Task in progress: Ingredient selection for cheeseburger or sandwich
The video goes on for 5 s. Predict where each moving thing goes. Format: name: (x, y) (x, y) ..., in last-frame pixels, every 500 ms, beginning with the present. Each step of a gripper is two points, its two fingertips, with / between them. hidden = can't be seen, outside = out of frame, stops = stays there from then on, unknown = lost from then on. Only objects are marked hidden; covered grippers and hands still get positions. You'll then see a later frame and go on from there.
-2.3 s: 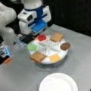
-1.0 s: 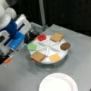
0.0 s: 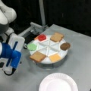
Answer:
gripper: (21, 61)/(26, 49) (26, 62)/(30, 49) (30, 64)/(32, 52) (32, 64)/(34, 52) (32, 63)/(33, 52) (32, 65)/(33, 54) (35, 64)/(34, 53) (37, 63)/(36, 52) (38, 63)/(37, 52) (37, 63)/(36, 52) (37, 60)/(36, 56)

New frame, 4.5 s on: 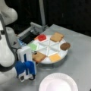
toy bread slice: (38, 57) (38, 57) (38, 57) (36, 58) (33, 60) (32, 63) (39, 67) (49, 75) (52, 82) (55, 88) (58, 89)
gripper: (37, 63)/(36, 52) (37, 60)/(36, 56) (37, 59)/(36, 57) (34, 60)/(34, 59) (30, 64)/(30, 62) (29, 66)/(29, 65) (35, 70)/(36, 68) (46, 77)/(47, 75) (51, 87)/(52, 85) (53, 89)/(54, 87) (56, 89)/(56, 87)

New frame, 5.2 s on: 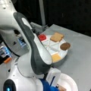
toy bread slice: (59, 89) (62, 89) (61, 89) (61, 89) (60, 89) stops
gripper: (56, 89)/(57, 88) (59, 89)/(60, 88) (59, 89)/(60, 88) (58, 89)/(59, 88) outside/(60, 83) outside/(58, 81) (49, 86)/(57, 72) (44, 76)/(53, 64) (37, 57)/(45, 47) (37, 49)/(45, 41) (39, 48)/(47, 40)

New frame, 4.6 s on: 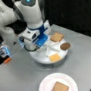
gripper: (37, 49)/(45, 41) (40, 47)/(48, 39) (45, 44)/(52, 38) (44, 47)/(52, 40) (44, 48)/(51, 42) (44, 49)/(51, 42) (44, 49)/(51, 43) (44, 49)/(51, 43) (44, 50)/(51, 43) (45, 49)/(51, 43) (44, 50)/(50, 43)

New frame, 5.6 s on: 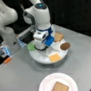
toy bread slice: (57, 37) (56, 37) (54, 36) (52, 36) (50, 36) (49, 36) (49, 36) (48, 36) (45, 37) (43, 37) (43, 37)
green lettuce leaf: (32, 47) (32, 48) (32, 50) (32, 52) (33, 53) (33, 53) (33, 54) (34, 54) (36, 56) (37, 57) (37, 57)
red tomato slice: hidden hidden (39, 39) (37, 40) (36, 42) (35, 42) (35, 42) (35, 43) (33, 45) (32, 46) (32, 46)
brown burger patty: (65, 46) (65, 45) (64, 44) (64, 42) (63, 41) (62, 41) (62, 40) (62, 40) (59, 38) (57, 37) (57, 37)
yellow cheese slice: (55, 58) (56, 57) (58, 56) (60, 55) (62, 54) (62, 53) (62, 53) (63, 52) (64, 50) (65, 48) (65, 48)
gripper: (44, 50)/(50, 43) (45, 50)/(50, 43) (45, 51)/(49, 44) (45, 51)/(48, 44) (46, 52)/(47, 44) (46, 52)/(47, 44) (48, 51)/(48, 44) (49, 51)/(47, 44) (51, 50)/(47, 44) (51, 50)/(47, 44) (52, 50)/(47, 44)

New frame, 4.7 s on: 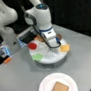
gripper: (52, 50)/(47, 44) (52, 50)/(47, 44) (52, 49)/(47, 43) (51, 47)/(48, 41) (46, 41)/(45, 35) (37, 41)/(42, 34) (32, 47)/(39, 39) (28, 51)/(37, 42) (27, 58)/(35, 47) (25, 61)/(32, 50) (27, 62)/(33, 50)

